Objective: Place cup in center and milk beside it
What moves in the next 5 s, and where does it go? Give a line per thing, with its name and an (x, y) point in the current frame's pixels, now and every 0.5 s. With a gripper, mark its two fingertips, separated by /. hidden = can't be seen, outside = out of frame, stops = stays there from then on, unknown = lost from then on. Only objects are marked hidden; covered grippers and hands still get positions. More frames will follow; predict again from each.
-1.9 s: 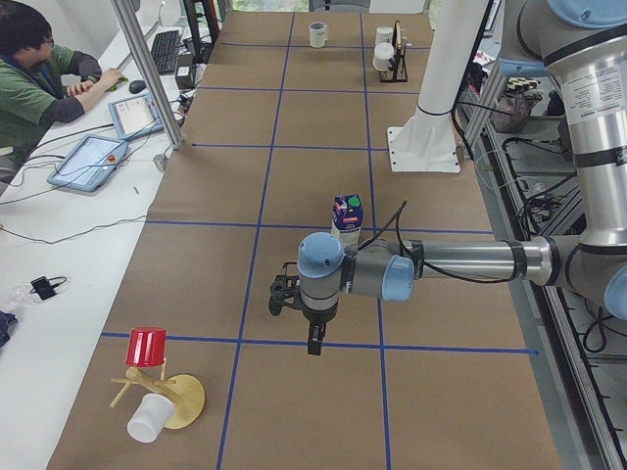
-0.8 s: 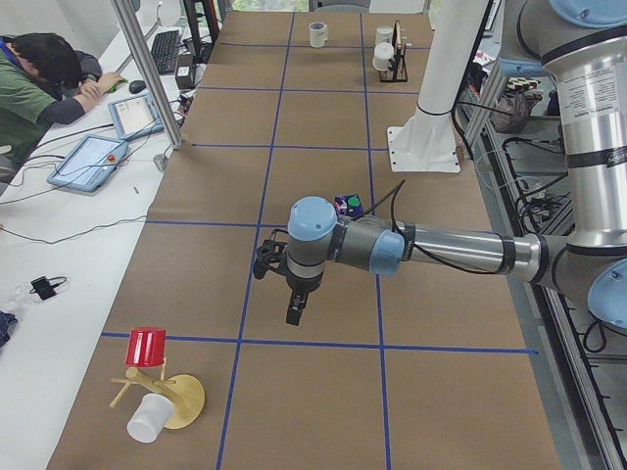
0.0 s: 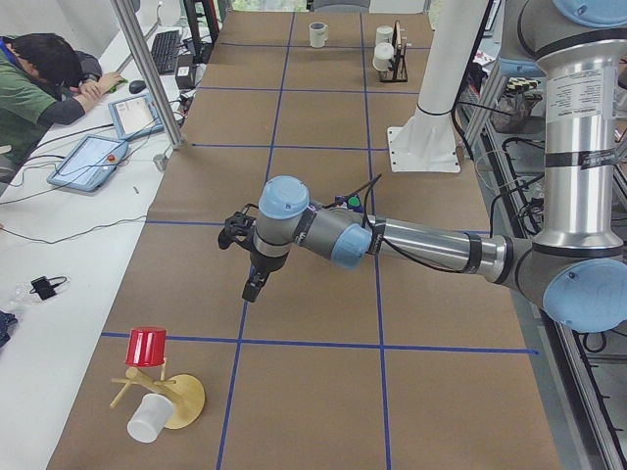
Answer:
white mug: (317, 34) (317, 34) (317, 34) (315, 34) (308, 34) (302, 34) (295, 44) (286, 85) (301, 116) (310, 130) (311, 133)
robot's right gripper: (313, 13)/(308, 4) (320, 22)/(316, 14) (324, 29)/(320, 23) (324, 31)/(321, 27) (318, 30)/(318, 30) (298, 27)/(298, 27) (287, 51)/(287, 50) (293, 89)/(293, 88) (309, 115)/(309, 114) (317, 125)/(317, 124) (315, 129)/(317, 125)

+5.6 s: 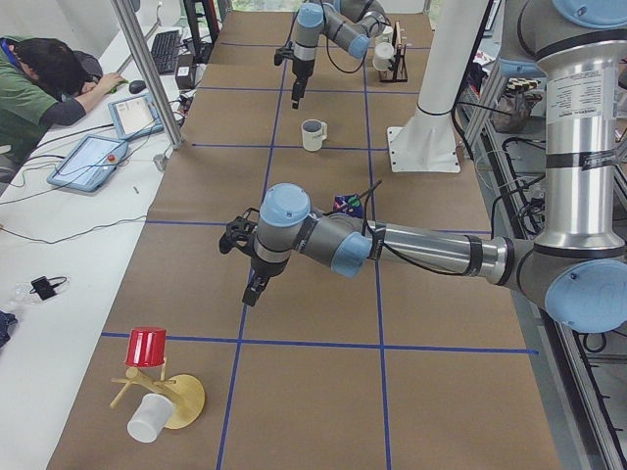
blue and white milk carton: (347, 221) (347, 221) (347, 221) (347, 221) (347, 221) (347, 221) (347, 221) (348, 220) (348, 220) (343, 204) (332, 176)
robot's left gripper: (250, 298)/(268, 269) (248, 260)/(266, 232) (265, 226)/(281, 198) (289, 204)/(298, 176) (316, 206)/(320, 182) (338, 213)/(338, 192) (347, 220)/(346, 199) (352, 221)/(352, 201) (354, 218)/(355, 207) (351, 204)/(351, 193) (339, 169)/(340, 159)
robot's right gripper: (294, 107)/(300, 97) (274, 72)/(276, 62) (275, 30)/(272, 20) (302, 9)/outside (321, 5)/outside (326, 6)/outside stops

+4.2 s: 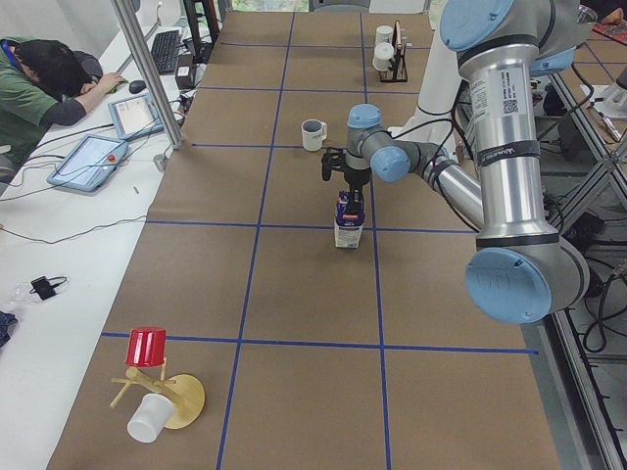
blue and white milk carton: (349, 219) (338, 191) (327, 163) (317, 143) (312, 141) (307, 140) stops
robot's left gripper: (353, 215)/(354, 204) (347, 191)/(348, 180) (330, 147)/(330, 138) (313, 132)/(313, 124) (307, 131)/(308, 123) (304, 133)/(306, 117) (279, 142)/(287, 125) (252, 234)/(269, 214) (273, 332)/(285, 302) (284, 357)/(292, 321) (288, 354)/(297, 319)

